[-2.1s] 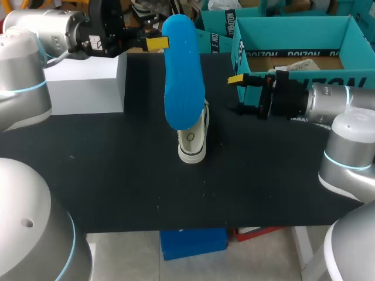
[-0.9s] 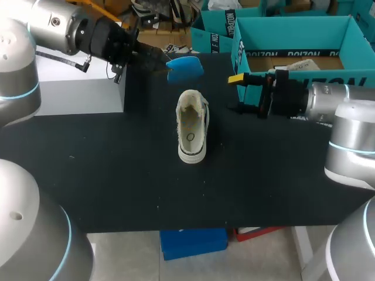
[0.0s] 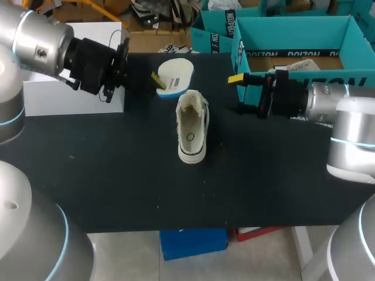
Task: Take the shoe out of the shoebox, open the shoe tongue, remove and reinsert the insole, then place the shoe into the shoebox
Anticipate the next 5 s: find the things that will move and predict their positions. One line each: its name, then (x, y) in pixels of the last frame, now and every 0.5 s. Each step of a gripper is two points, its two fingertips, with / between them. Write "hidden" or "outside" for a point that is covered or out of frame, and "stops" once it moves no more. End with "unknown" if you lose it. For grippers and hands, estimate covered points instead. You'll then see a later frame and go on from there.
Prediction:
white and blue insole: (175, 78) (163, 114) (170, 113) (177, 113) (182, 112) stops
robot's left gripper: (164, 88)/(164, 90) (149, 138)/(149, 139) (158, 153)/(157, 153) (167, 145)/(166, 146) (172, 136)/(171, 137) stops
robot's right gripper: (228, 81)/(225, 103) (228, 81)/(225, 103) (227, 81)/(225, 103) (227, 81)/(225, 103) (227, 81)/(225, 103) (227, 81)/(225, 103) (214, 86)/(216, 106) (199, 89)/(202, 108) (184, 96)/(187, 115) (183, 104)/(184, 113) (184, 108)/(184, 109)

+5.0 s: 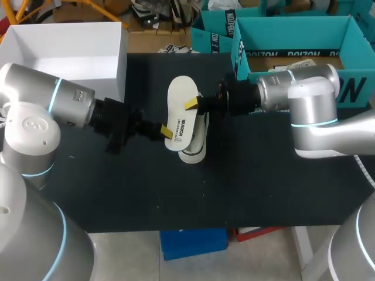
robot's left gripper: (171, 137)/(171, 137) (173, 118)/(162, 129) (181, 107)/(153, 118) (189, 104)/(154, 108) (192, 98)/(156, 99) (195, 99)/(159, 100) (194, 94)/(159, 93) (196, 79)/(163, 82) (194, 67)/(162, 71) (191, 60)/(160, 65) (195, 58)/(164, 63)

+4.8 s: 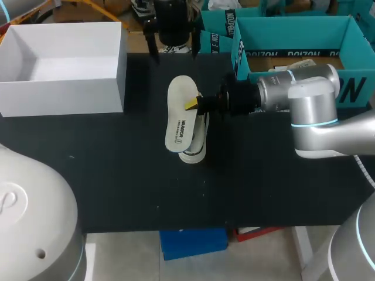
robot's left gripper: (193, 57)/(162, 62) (196, 64)/(165, 68) (197, 76)/(165, 81) (198, 90)/(164, 95) (197, 102)/(162, 106) (195, 112)/(160, 116) (194, 111)/(159, 115) (187, 94)/(155, 104) (172, 94)/(144, 111) (163, 90)/(144, 111) (165, 96)/(150, 117)

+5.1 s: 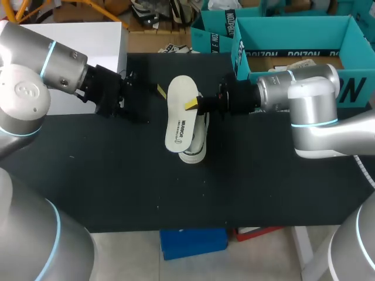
white and blue insole: (182, 114) (182, 114) (182, 114) (182, 114) (182, 114) (182, 114) (182, 114) (183, 118) (177, 131) (162, 148) (153, 157)
robot's left gripper: (165, 99)/(151, 120) (166, 98)/(151, 119) (161, 100)/(151, 121) (155, 108)/(154, 129) (165, 103)/(165, 121) (170, 105)/(170, 114) (175, 100)/(175, 109) (178, 104)/(178, 105) (176, 120)/(176, 121) (160, 137)/(160, 138) (155, 146)/(154, 147)
robot's right gripper: (184, 108)/(184, 109) (184, 108)/(184, 109) (184, 108)/(184, 109) (184, 108)/(184, 109) (184, 108)/(184, 109) (184, 108)/(184, 109) (184, 108)/(184, 109) (184, 108)/(184, 109) (192, 105)/(195, 119) (213, 113)/(221, 131) (232, 119)/(243, 139)

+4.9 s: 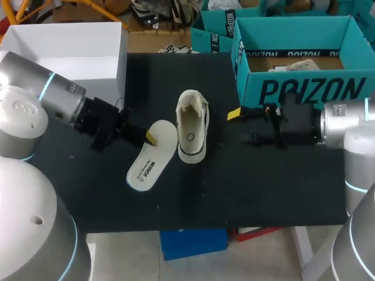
white and blue insole: (153, 156) (153, 161) (157, 163) (167, 158) (175, 149) (180, 144) (185, 139) (187, 138) (188, 139) (189, 138) (189, 135)
robot's left gripper: (155, 144)/(154, 145) (155, 148)/(154, 149) (160, 154)/(159, 155) (170, 147)/(169, 148) (177, 141)/(176, 142) (182, 134)/(181, 135) (186, 132)/(185, 133) (188, 126)/(187, 127) (194, 127)/(187, 134) (188, 136)/(184, 139) (185, 136)/(185, 136)
robot's right gripper: (229, 118)/(239, 138) (243, 121)/(255, 142) (246, 123)/(258, 144) stops

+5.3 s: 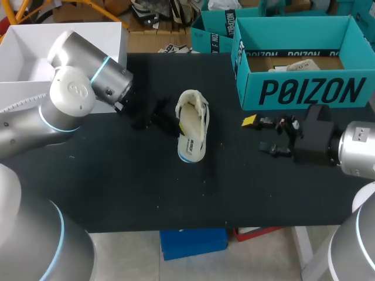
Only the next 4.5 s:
white and blue insole: (190, 133) (192, 130) (193, 133) (193, 133) (193, 127) (193, 128) (193, 132) (193, 131) (193, 129) (194, 126)
robot's left gripper: (185, 134)/(185, 135) (188, 130)/(187, 131) (188, 134)/(188, 134) (187, 135)/(187, 136) (189, 127)/(188, 128) (188, 128)/(187, 129) (192, 132)/(186, 138) (188, 141)/(187, 141) (188, 135)/(187, 136) (188, 132)/(187, 132)

